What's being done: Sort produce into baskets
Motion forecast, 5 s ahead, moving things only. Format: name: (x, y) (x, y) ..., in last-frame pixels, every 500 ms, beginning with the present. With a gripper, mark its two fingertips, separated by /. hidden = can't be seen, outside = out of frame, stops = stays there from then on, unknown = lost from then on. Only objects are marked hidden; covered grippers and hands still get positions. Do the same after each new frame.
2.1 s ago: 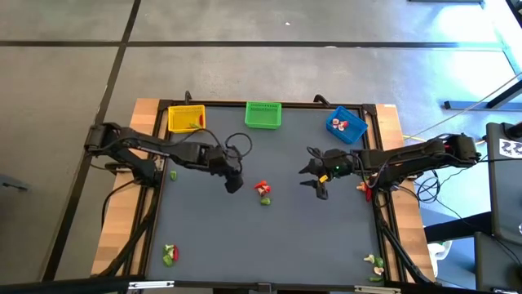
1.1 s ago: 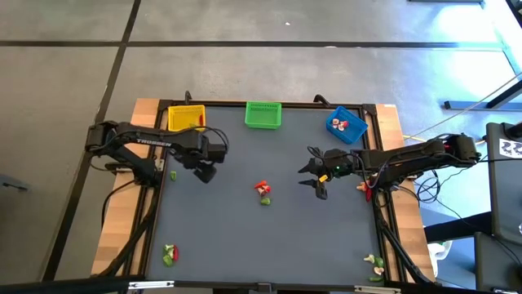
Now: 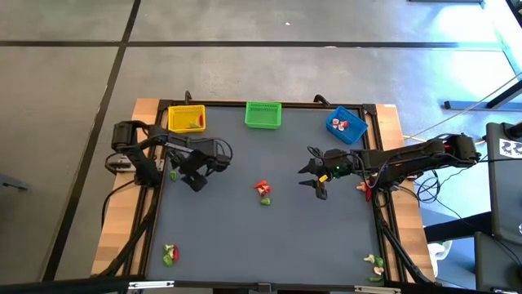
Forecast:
robot's left gripper: (174, 170)/(181, 179) (171, 172)/(176, 182) (170, 173)/(175, 183) (177, 174)/(180, 181) (189, 173)/(190, 176) (229, 156)/(231, 159) (257, 136)/(259, 138) (262, 120)/(264, 123) (257, 115)/(260, 118) (258, 114)/(264, 120) (259, 137)/(263, 146)

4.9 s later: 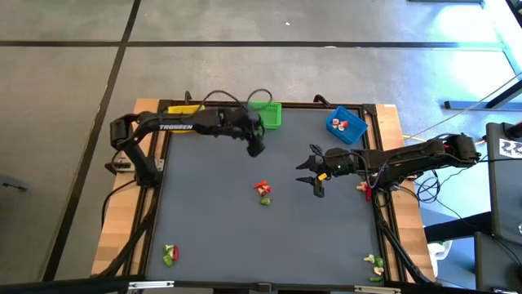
robot's left gripper: (259, 131)/(263, 139) (261, 158)/(264, 168) (260, 176)/(262, 184) (258, 181)/(260, 187) (259, 182)/(260, 186) (259, 183)/(260, 185) (252, 174)/(252, 176) (239, 158)/(239, 160) (221, 141)/(222, 143) (206, 126)/(207, 128) (196, 117)/(198, 119)

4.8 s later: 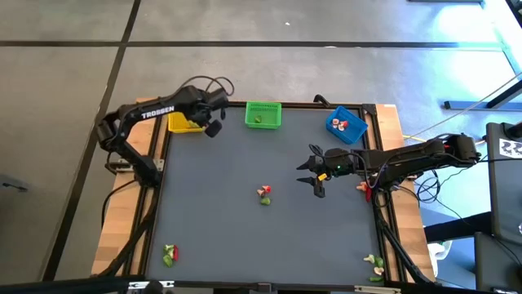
robot's left gripper: (199, 118)/(201, 119) (193, 122)/(195, 123) (193, 121)/(195, 122) (193, 119)/(199, 124) (221, 125)/(226, 131) (244, 150)/(246, 158) (252, 173)/(251, 181) (256, 184)/(255, 191) (261, 190)/(259, 197) (260, 193)/(260, 195) (263, 185)/(262, 187)

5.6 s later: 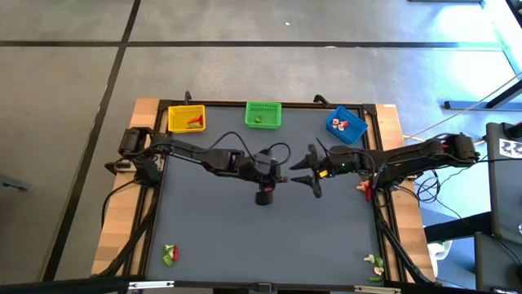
red-capped mushroom: hidden hidden (287, 175) (287, 175) (288, 175) (292, 165) (305, 148) hidden hidden hidden hidden
robot's left gripper: (283, 179)/(283, 181) (285, 177)/(285, 180) (286, 174)/(287, 177) (287, 174)/(287, 177) (287, 177)/(287, 180) (286, 170)/(287, 179) (278, 174)/(279, 183) (281, 173)/(282, 183) (274, 173)/(276, 182) stops
robot's right gripper: (290, 179)/(290, 169) (289, 185)/(287, 175) (288, 182)/(287, 175) (287, 179)/(287, 177) (287, 178)/(287, 176) (290, 166)/(290, 164) (305, 149)/(306, 147) (326, 122)/(327, 120) (339, 110)/(341, 109) (336, 120)/(337, 119) (333, 122)/(338, 118)

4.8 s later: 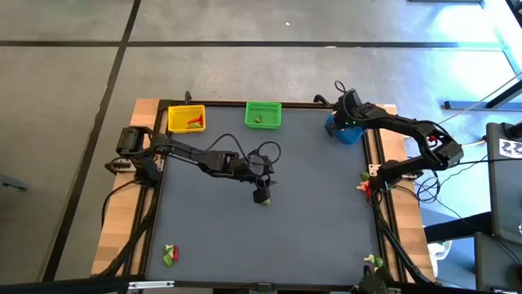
red-capped mushroom: hidden hidden (267, 189) (267, 189) (267, 189) (267, 188) (270, 184) (274, 180) (277, 179) (277, 180) (287, 168)
robot's left gripper: (274, 173)/(276, 182) (274, 173)/(276, 182) (272, 172)/(274, 181) (267, 172)/(269, 181) (260, 175)/(262, 184) (266, 183)/(265, 192) (266, 186)/(266, 188) (274, 180)/(274, 181) (276, 181)/(276, 182) (276, 178)/(277, 182) (270, 178)/(271, 186)
robot's right gripper: (336, 121)/(338, 120) (331, 119)/(338, 115) (305, 132)/(309, 124) (293, 178)/(291, 165) (285, 193)/(283, 181) (284, 192)/(283, 180) (284, 192)/(282, 180) (279, 189)/(278, 177) (277, 185)/(277, 177) (277, 182)/(277, 180) (285, 170)/(285, 167)

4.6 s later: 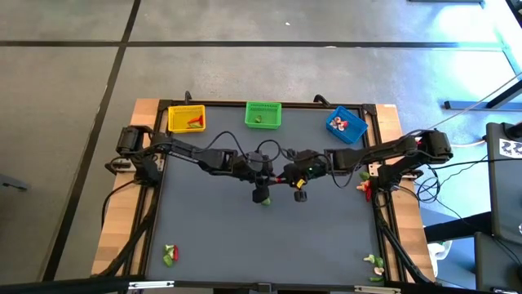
red-capped mushroom: (277, 180) (290, 165) hidden hidden hidden hidden (345, 129) hidden (346, 130) stops
robot's left gripper: (276, 177)/(277, 183) (269, 179)/(271, 186) (269, 179)/(271, 186) (269, 178)/(271, 186) (269, 178)/(271, 185) (269, 176)/(271, 184) (269, 177)/(271, 185) (263, 189)/(264, 197) (258, 193)/(259, 201) (264, 197)/(264, 205) (266, 199)/(266, 205)
robot's right gripper: (277, 182)/(277, 179) (288, 166)/(288, 163) (308, 140)/(308, 138) (333, 113)/(335, 111) (336, 115)/(338, 113) (336, 121)/(339, 119) (326, 122)/(332, 117) (302, 152)/(304, 143) (284, 187)/(282, 176) (277, 194)/(276, 184) (277, 194)/(276, 184)

